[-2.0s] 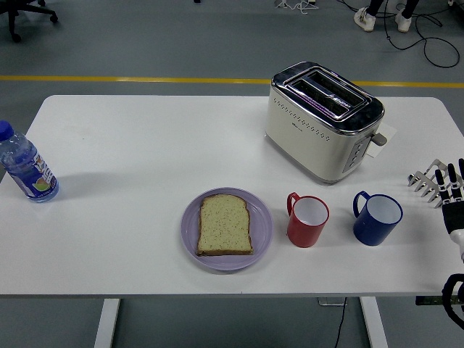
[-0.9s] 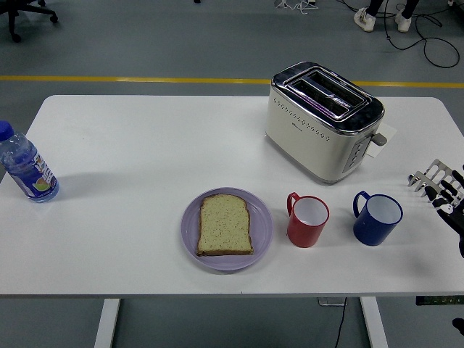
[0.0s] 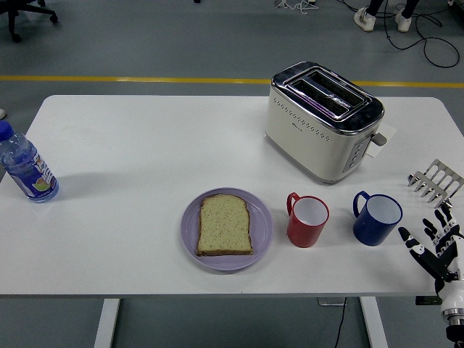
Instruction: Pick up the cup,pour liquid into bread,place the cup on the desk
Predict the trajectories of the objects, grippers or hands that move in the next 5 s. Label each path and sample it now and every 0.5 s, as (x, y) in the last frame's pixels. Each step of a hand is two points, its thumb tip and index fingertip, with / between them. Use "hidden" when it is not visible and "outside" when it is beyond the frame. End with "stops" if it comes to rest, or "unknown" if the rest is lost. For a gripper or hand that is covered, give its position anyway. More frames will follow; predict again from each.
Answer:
five-fingered robot hand: (401, 229)/(443, 206) (387, 229)/(429, 206) (378, 231)/(416, 203) (368, 226)/(407, 198) (362, 223)/(401, 195) (357, 222)/(396, 194) (353, 219)/(392, 190) (351, 215)/(391, 187) (352, 215)/(392, 188) (356, 213)/(394, 188) (363, 205)/(390, 186)

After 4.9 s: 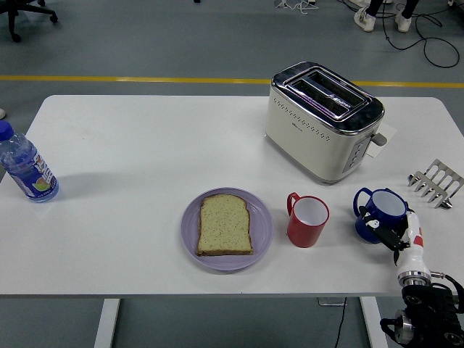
blue mug: (381, 216) (393, 197) (401, 177) (397, 156) (362, 138) (317, 125) (276, 126) (263, 137) (256, 149) (250, 160) (259, 144)
five-fingered robot hand: (361, 208)/(387, 190) (372, 190)/(401, 173) (379, 172)/(409, 154) (372, 152)/(403, 132) (337, 141)/(364, 112) (295, 136)/(315, 100) (257, 144)/(267, 104) (251, 157)/(244, 114) (252, 169)/(234, 132) (249, 179)/(226, 144) (248, 165)/(240, 124)

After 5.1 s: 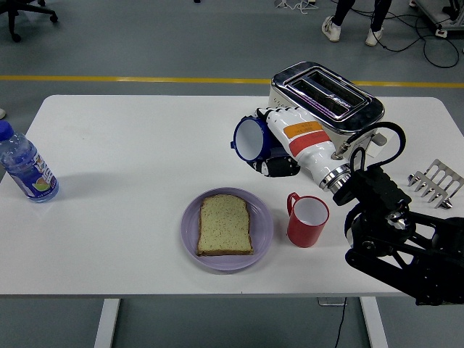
blue mug: (262, 140) (306, 131) (353, 142) (398, 166) (400, 187) (389, 202) (379, 213) (375, 218) (374, 221) stops
five-fingered robot hand: (248, 161)/(244, 118) (284, 142)/(307, 105) (329, 146)/(361, 116) (373, 166)/(407, 144) (376, 185)/(403, 161) (366, 201)/(392, 177) (357, 211)/(384, 187) (353, 217)/(382, 190) (352, 218)/(385, 191) (352, 213)/(391, 184) (353, 212)/(394, 181)

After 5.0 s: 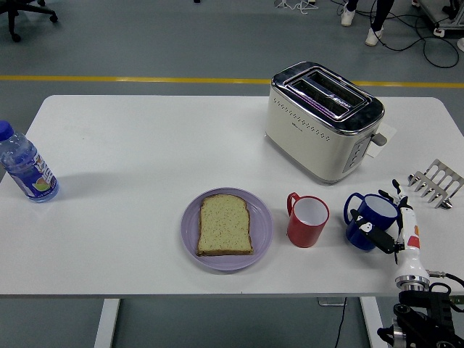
five-fingered robot hand: (353, 212)/(394, 181) (352, 213)/(394, 180) (357, 201)/(402, 167) (377, 176)/(428, 143) (416, 144)/(454, 123) (444, 129)/(458, 118) (450, 129)/(461, 121) (452, 133)/(463, 125) (451, 140)/(463, 132) stops

